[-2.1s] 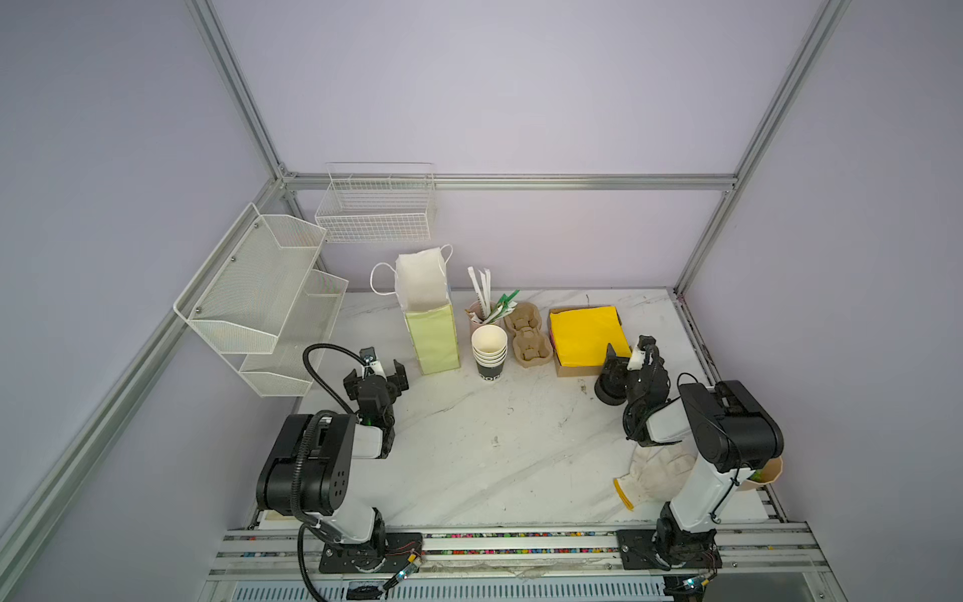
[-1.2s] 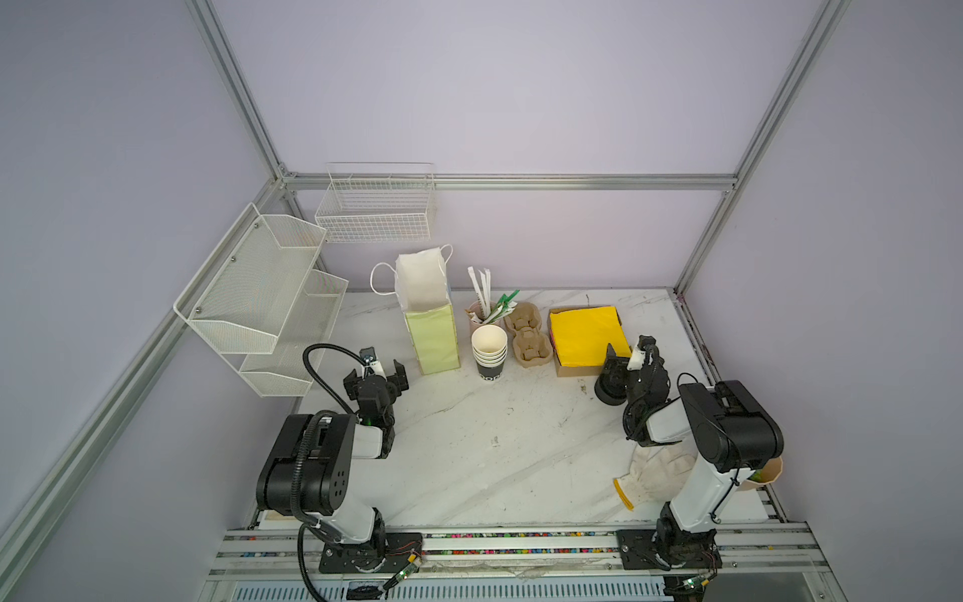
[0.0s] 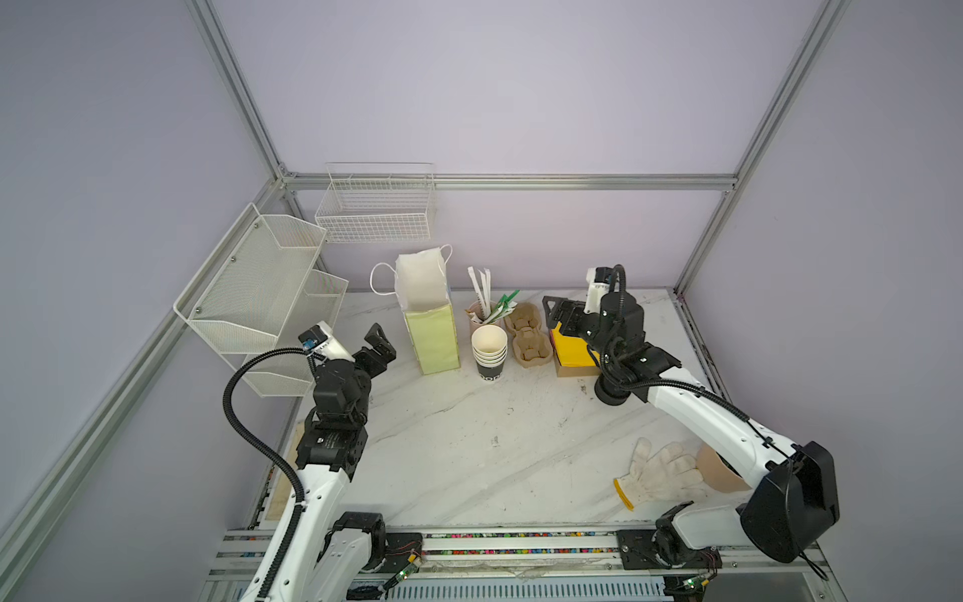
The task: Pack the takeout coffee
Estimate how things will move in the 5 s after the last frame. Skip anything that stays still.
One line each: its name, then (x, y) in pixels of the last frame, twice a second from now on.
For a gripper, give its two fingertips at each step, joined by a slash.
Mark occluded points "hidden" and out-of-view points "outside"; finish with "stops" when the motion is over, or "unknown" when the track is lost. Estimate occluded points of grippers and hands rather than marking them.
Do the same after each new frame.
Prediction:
robot's left gripper: (341, 346)/(377, 325) (361, 363)/(399, 345) (370, 376)/(408, 359) (377, 378)/(413, 362) (379, 379)/(416, 363) (380, 379)/(416, 363) (398, 380)/(431, 364) (438, 380)/(463, 360) (448, 375)/(471, 354) stops
robot's right gripper: (548, 297)/(579, 302) (505, 324)/(527, 324) (498, 329)/(515, 328) (496, 333)/(508, 331) (497, 334)/(504, 333) stops

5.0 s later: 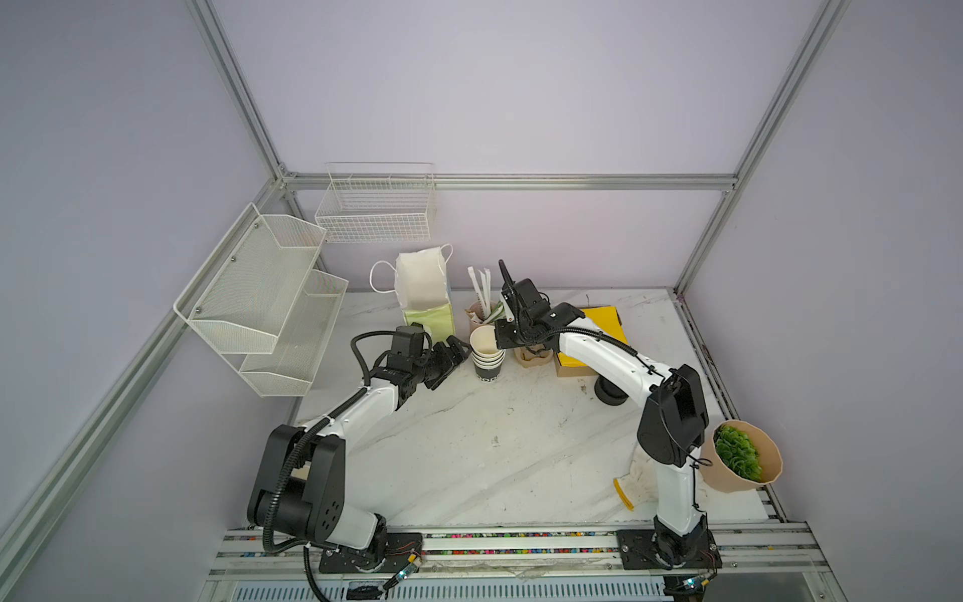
green paper cup: (487, 348) (485, 341) (491, 330) (501, 317) (532, 358) (547, 393) (548, 401) stops
robot's left gripper: (451, 369)/(472, 348) (452, 370)/(473, 350) (444, 362)/(468, 341) (427, 357)/(456, 338) (416, 346)/(448, 327) (410, 336)/(444, 320) (408, 342)/(442, 328) stops
robot's right gripper: (499, 336)/(501, 336) (499, 332)/(500, 331) (498, 316)/(499, 316) (504, 300)/(506, 300) (554, 346)/(556, 346) (567, 384)/(568, 384) (567, 392)/(569, 392) (559, 392)/(578, 394) (597, 361)/(634, 374) (606, 375)/(642, 388) (603, 371)/(636, 384)

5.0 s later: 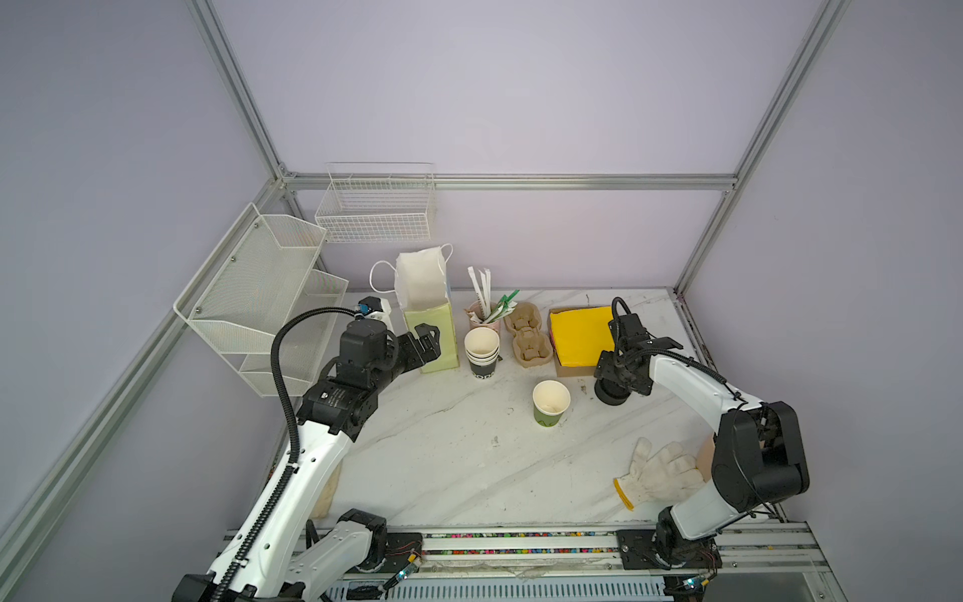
robot's left gripper: (401, 345)/(438, 330) (402, 345)/(439, 331) (403, 345)/(439, 331) (403, 346)/(440, 331) (404, 346)/(440, 331) (404, 346)/(440, 331) (404, 346)/(440, 331) (407, 347)/(443, 333) (416, 349)/(450, 336) (461, 358)/(493, 346) (537, 331)/(569, 317)

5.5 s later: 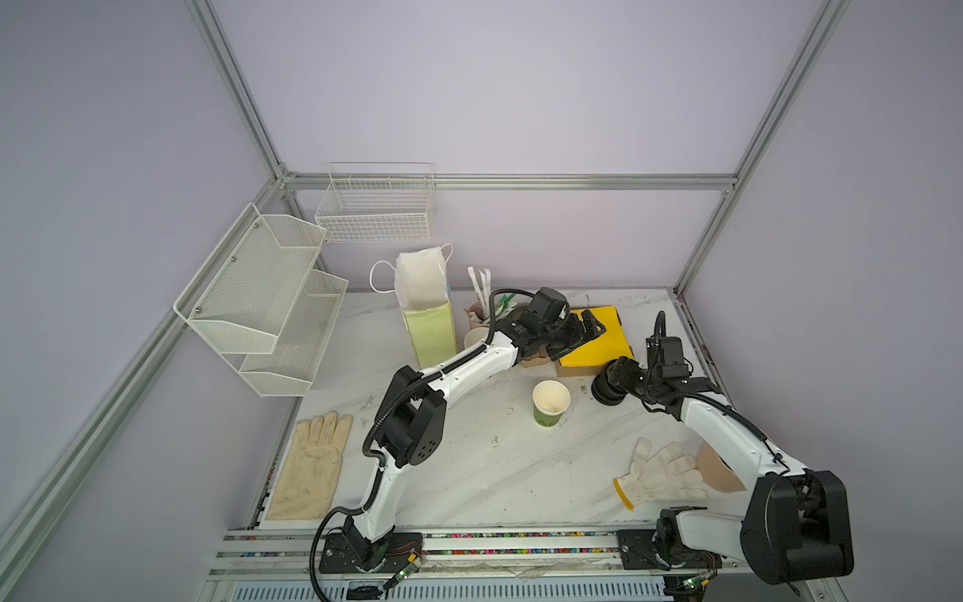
black cup lid: (621, 375) (621, 375) (622, 375) (623, 375) (624, 375) (624, 375) (624, 374) (622, 372) (616, 368) (590, 362) (562, 383)
black cup lid: (612, 384) (612, 384) (612, 384) (612, 384) (612, 384) (612, 384) (614, 386) (620, 397) (624, 405) stops
robot's left gripper: (576, 345)/(605, 328) (597, 356)/(624, 336) (604, 359)/(629, 337) (608, 359)/(633, 337) (608, 360)/(633, 338) (608, 361)/(632, 339) (602, 366)/(626, 344) (590, 362)/(615, 341) (523, 273)/(557, 257) (439, 308)/(483, 299) (397, 343)/(444, 338)
robot's right gripper: (610, 370)/(632, 383) (610, 369)/(632, 382) (609, 368)/(631, 381) (610, 368)/(632, 381) (611, 368)/(633, 381) (612, 368)/(635, 380) (613, 368)/(635, 381) (613, 369)/(635, 381) (612, 365)/(634, 377) (578, 357)/(602, 364) (552, 381)/(580, 381)

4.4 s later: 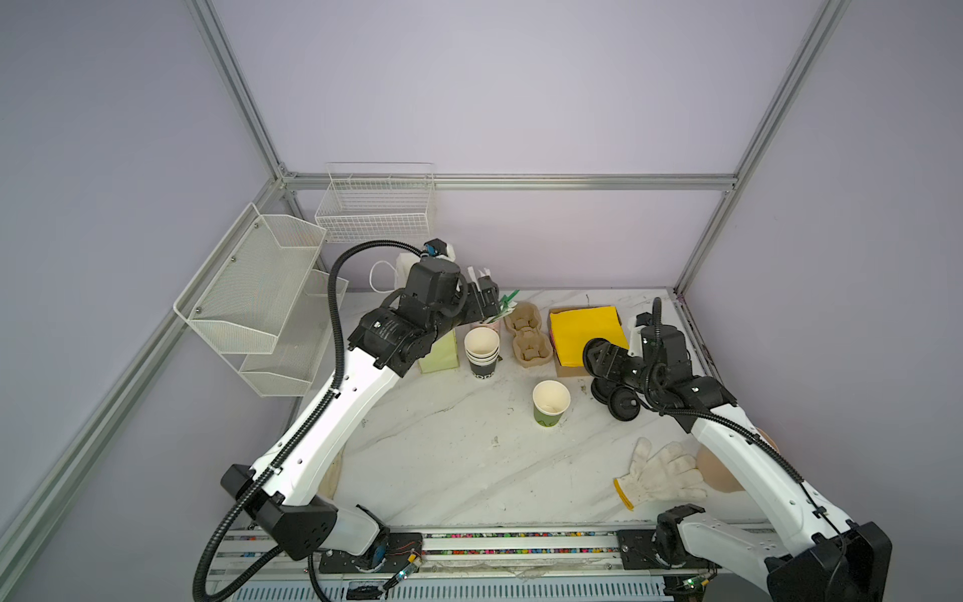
black cup lid: (597, 357) (561, 382) (561, 389) (557, 393) stops
robot's left gripper: (457, 298)/(499, 287) (398, 339)/(446, 333) (395, 350)/(442, 347) stops
robot's right gripper: (591, 354)/(614, 362) (552, 379)/(579, 380) (548, 392)/(576, 389) (545, 393)/(573, 388) (540, 394)/(568, 388) stops

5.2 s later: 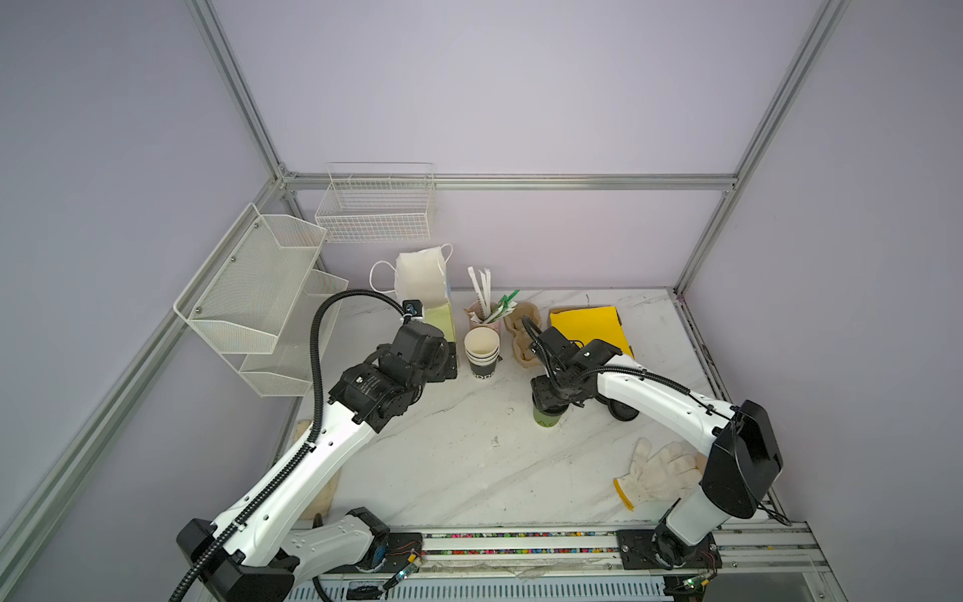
green paper cup: (551, 403) (551, 403) (551, 403) (551, 403) (551, 403) (551, 403) (551, 403) (551, 405) (551, 411) (549, 421) (546, 426)
black cup lid: (552, 396) (552, 396) (552, 396) (552, 396) (552, 396) (552, 396) (552, 396) (552, 398) (553, 405) (552, 413) (549, 420)
robot's left gripper: (402, 350)/(448, 349) (436, 368)/(478, 367) (469, 400)/(507, 395) (492, 400)/(528, 394) (499, 390)/(534, 382) (504, 395)/(537, 384) (503, 400)/(535, 389) (501, 407)/(533, 396) (499, 395)/(532, 385) (499, 408)/(531, 399) (501, 418)/(531, 410)
robot's right gripper: (537, 401)/(564, 395) (538, 402)/(565, 395) (538, 402)/(564, 395) (539, 403)/(565, 396) (539, 403)/(565, 396) (539, 403)/(565, 396) (539, 404)/(565, 396) (539, 404)/(565, 396) (540, 411)/(565, 402) (539, 421)/(564, 411) (537, 425)/(562, 414)

